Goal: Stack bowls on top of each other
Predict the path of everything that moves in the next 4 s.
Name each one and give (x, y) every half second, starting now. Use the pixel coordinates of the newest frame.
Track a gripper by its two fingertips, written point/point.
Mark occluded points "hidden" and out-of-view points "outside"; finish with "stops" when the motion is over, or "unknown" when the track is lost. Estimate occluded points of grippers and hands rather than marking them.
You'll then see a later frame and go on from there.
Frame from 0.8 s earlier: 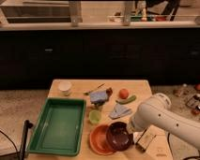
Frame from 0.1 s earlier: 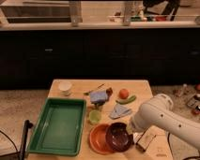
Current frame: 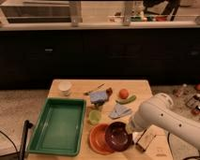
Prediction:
dark purple bowl: (119, 136) (115, 135) (107, 134) (106, 134) (104, 135) (104, 135) (104, 136) stops
robot's right gripper: (131, 130)/(129, 130) (127, 127)/(126, 128) (119, 126)/(118, 127) (115, 125)/(114, 126) (114, 126)/(111, 128) (118, 123)/(107, 131) (119, 122)/(105, 132) stops

